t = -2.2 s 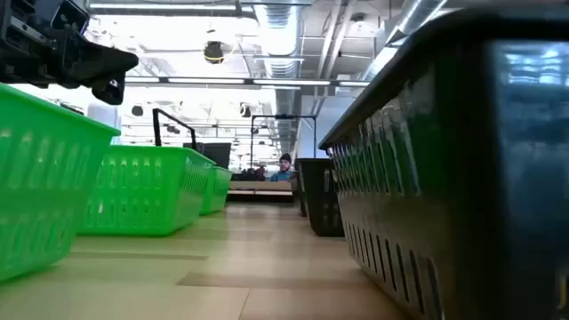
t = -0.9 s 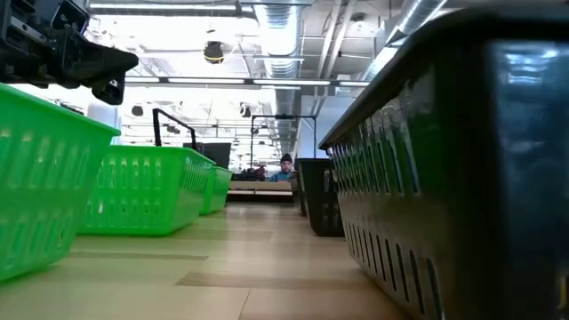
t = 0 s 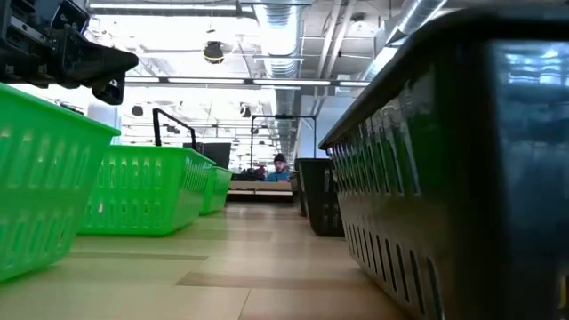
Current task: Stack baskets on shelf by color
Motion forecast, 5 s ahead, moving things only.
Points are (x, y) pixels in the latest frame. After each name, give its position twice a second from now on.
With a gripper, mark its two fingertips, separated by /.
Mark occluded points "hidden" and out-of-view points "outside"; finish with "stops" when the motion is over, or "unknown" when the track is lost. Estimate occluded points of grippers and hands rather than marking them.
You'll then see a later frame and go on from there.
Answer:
robot's left gripper: (135, 63)/(135, 63) (135, 63)/(135, 63) (135, 63)/(135, 63) (135, 63)/(135, 63) (135, 63)/(135, 63) (139, 66)/(139, 66) (147, 67)/(147, 67) (153, 60)/(153, 60) (154, 61)/(154, 61) (159, 71)/(159, 71) (89, 124)/(89, 124)
robot's right gripper: (449, 88)/(446, 90) (449, 88)/(446, 90) (449, 88)/(446, 90) (449, 88)/(446, 90) (449, 88)/(446, 90) (449, 88)/(446, 90) (449, 47)/(447, 51) (447, 22)/(445, 27) (429, 32)/(430, 35) (428, 49)/(430, 51) (424, 51)/(427, 53)

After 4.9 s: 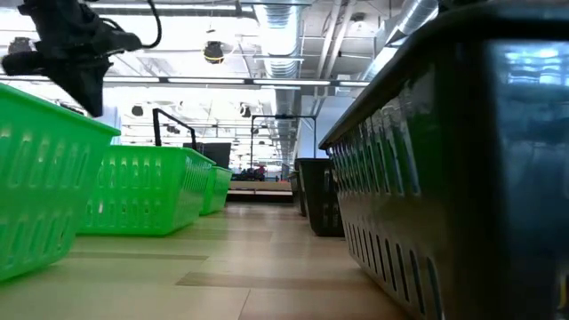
green plastic basket: (188, 190) (188, 190) (188, 190) (188, 190) (188, 190) (203, 125) (209, 63) (201, 82) (205, 126) (221, 151) (222, 158)
robot's left gripper: (95, 119)/(95, 119) (108, 138)/(112, 137) (105, 154)/(126, 152) (107, 172)/(129, 170) (114, 185)/(129, 183) (169, 131)/(169, 131) (191, 33)/(191, 33) (216, 76)/(216, 76) (231, 141)/(231, 141) (238, 146)/(238, 146) (234, 150)/(234, 150)
robot's right gripper: (425, 51)/(427, 53) (424, 51)/(427, 52) (423, 45)/(425, 48) (419, 38)/(422, 41) (419, 38)/(422, 41) (419, 38)/(422, 41) (419, 37)/(421, 41) (406, 26)/(409, 30) (396, 33)/(399, 37) (387, 46)/(390, 49) (382, 41)/(384, 45)

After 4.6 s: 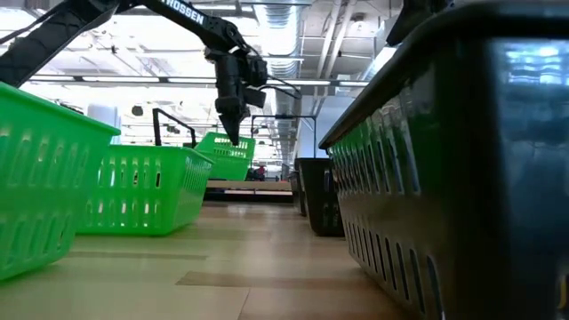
robot's left gripper: (234, 145)/(234, 145) (234, 150)/(234, 150) (234, 163)/(234, 163) (232, 166)/(231, 166) (234, 161)/(234, 160) (233, 115)/(236, 112) (221, 42)/(227, 38) (128, 35)/(141, 29) (36, 75)/(57, 69) outside/(17, 78) outside/(33, 140)
robot's right gripper: (386, 47)/(389, 50) (382, 41)/(384, 45) (381, 41)/(384, 44) (381, 41)/(384, 45) (381, 41)/(384, 45) (382, 42)/(384, 45) (392, 50)/(395, 53) (399, 45)/(402, 48) stops

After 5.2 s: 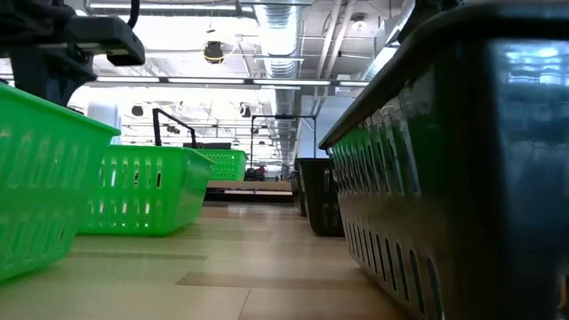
green plastic basket: (135, 189) (135, 189) (135, 189) (136, 190) (146, 170) (178, 87) (198, 87) (217, 88) (226, 99) (219, 126) (214, 141)
robot's left gripper: outside/(31, 156) outside/(38, 157) outside/(39, 179) (23, 204)/(60, 200) (61, 199)/(64, 199) (165, 49)/(165, 49) outside (234, 39)/(234, 39) (243, 121)/(243, 121) (235, 137)/(235, 137) (234, 141)/(234, 141)

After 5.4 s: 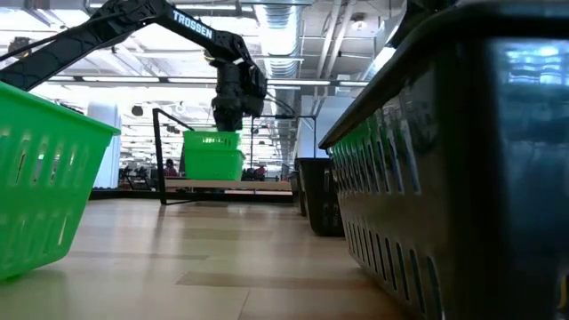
green plastic basket: (212, 147) (214, 152) (217, 158) stops
robot's left gripper: (227, 151)/(227, 151) (232, 155)/(232, 155) (239, 155)/(239, 155) (243, 139)/(245, 138) (239, 80)/(243, 77) outside outside outside outside (153, 5)/outside (174, 11)/outside
robot's right gripper: (391, 49)/(394, 53) (391, 49)/(394, 53) (391, 49)/(394, 53) (391, 49)/(394, 53) (398, 56)/(401, 59) (402, 57)/(404, 60) (401, 55)/(403, 59) (400, 54)/(402, 58) (445, 6)/(446, 15) (483, 107)/(482, 112) (409, 147)/(407, 152)

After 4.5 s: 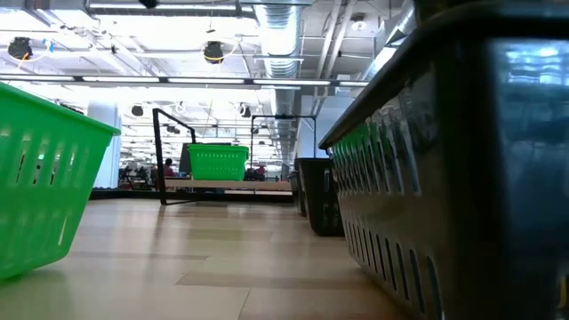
black plastic basket: (340, 196) (340, 196) (340, 196) (340, 196) (339, 196) (329, 99) (320, 1) (307, 41) (295, 81) (290, 114) (293, 127)
robot's left gripper: (153, 5)/outside (174, 11)/outside (173, 15)/(185, 1) (176, 14)/outside (177, 13)/outside (176, 14)/outside (178, 14)/outside (186, 22)/(200, 9) (175, 17)/(187, 3) (170, 15)/(182, 0) (171, 16)/(183, 1)
robot's right gripper: (483, 107)/(482, 112) (409, 147)/(407, 152) (383, 165)/(375, 170) (374, 193)/(366, 193) (388, 216)/(386, 216) (343, 80)/(343, 80) (325, 7)/(325, 7) (326, 79)/(327, 79) (292, 95)/(292, 95) (310, 132)/(311, 132) (306, 138)/(306, 138)

